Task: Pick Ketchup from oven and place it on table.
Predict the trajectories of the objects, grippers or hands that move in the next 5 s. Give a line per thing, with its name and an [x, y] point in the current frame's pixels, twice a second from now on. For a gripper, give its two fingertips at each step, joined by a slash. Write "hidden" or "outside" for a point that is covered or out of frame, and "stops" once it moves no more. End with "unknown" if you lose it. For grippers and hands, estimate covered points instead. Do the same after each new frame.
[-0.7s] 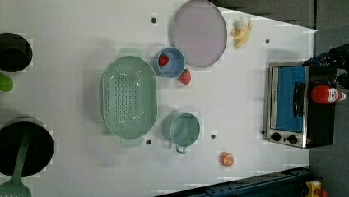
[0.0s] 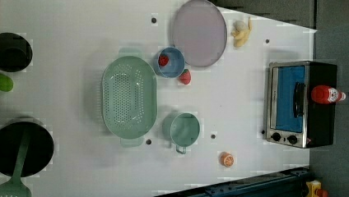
red ketchup bottle: [327, 95] [327, 95] [327, 95] [327, 95] [329, 95] [331, 95] [338, 92] [347, 86] [331, 85] [295, 92] [259, 100]
black robot gripper: outside outside outside [339, 81]/[339, 107] [335, 83]/[334, 105] [334, 86]/[334, 105] [340, 83]/[340, 102] [347, 81]/[346, 101] outside outside outside

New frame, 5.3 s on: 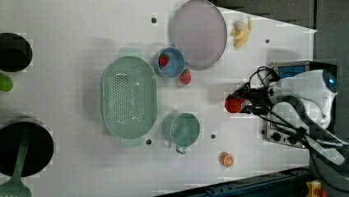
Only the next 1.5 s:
red ketchup bottle: [239, 104] [236, 101] [233, 97] [232, 95]
black robot gripper: [232, 95]/[240, 112] [251, 81]/[261, 99] [270, 66]/[282, 87] [280, 58]/[294, 80]

